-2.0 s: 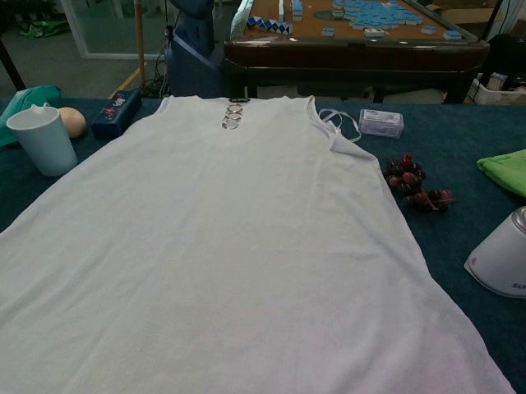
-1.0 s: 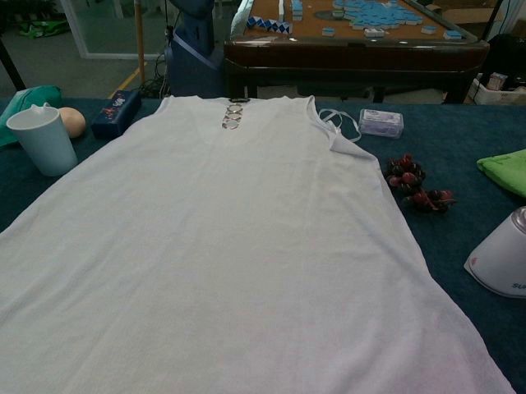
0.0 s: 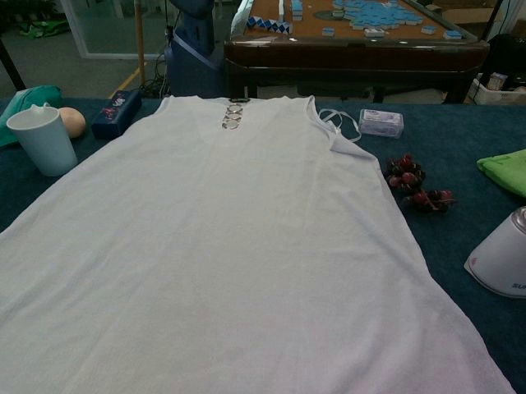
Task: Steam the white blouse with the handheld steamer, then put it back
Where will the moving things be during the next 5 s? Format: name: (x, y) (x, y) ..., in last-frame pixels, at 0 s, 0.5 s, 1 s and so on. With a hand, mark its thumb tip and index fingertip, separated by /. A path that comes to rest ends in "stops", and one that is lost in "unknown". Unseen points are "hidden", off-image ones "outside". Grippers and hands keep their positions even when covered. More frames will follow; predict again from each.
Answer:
white handheld steamer: (524, 259) (524, 259) (524, 259) (524, 254) (524, 250) (524, 247) (524, 239) (523, 220) (495, 194) (420, 164) (345, 174)
left robot hand: outside outside outside outside outside outside outside outside outside (3, 271)/(52, 169) (25, 324)/(132, 226)
right robot hand: outside outside outside outside outside outside outside outside outside (439, 169)/(435, 133) (358, 172)/(352, 142)

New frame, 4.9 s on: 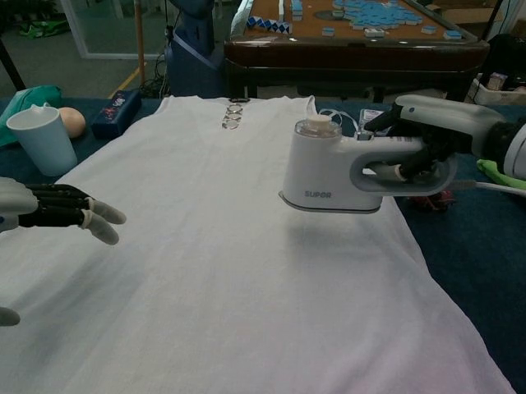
white handheld steamer: (357, 167) (304, 199) (270, 218) (244, 239) (235, 259) (263, 248) (285, 234) (268, 273) (271, 274) (279, 245) (279, 268)
left robot hand: (17, 318)/(124, 219) (48, 343)/(154, 251) (39, 355)/(147, 263) (34, 362)/(143, 269) (30, 367)/(141, 273) (28, 371)/(142, 275) (27, 373)/(141, 277) (24, 371)/(139, 274) stops
right robot hand: (369, 166)/(363, 135) (317, 194)/(311, 164) (285, 214)/(277, 184) (262, 235)/(252, 205) (257, 253)/(243, 223) (284, 243)/(271, 214) (304, 233)/(293, 204) (294, 268)/(279, 236) (298, 270)/(281, 237) (300, 244)/(288, 214) (303, 264)/(289, 230)

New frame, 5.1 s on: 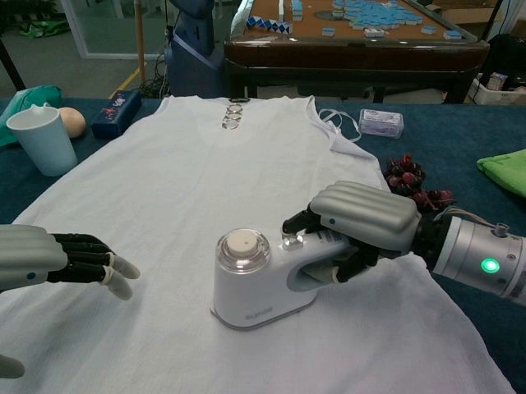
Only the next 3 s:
white handheld steamer: (279, 275) (329, 255) (460, 211) (502, 226) (516, 245) stops
left robot hand: (22, 371)/(138, 274) (20, 357)/(133, 261) (17, 320)/(119, 226) (11, 311)/(112, 216) (4, 309)/(104, 211) (0, 270)/(81, 173) outside
right robot hand: (303, 270)/(288, 236) (355, 254)/(340, 213) (482, 219)/(472, 175) (523, 233)/(521, 187) outside outside outside

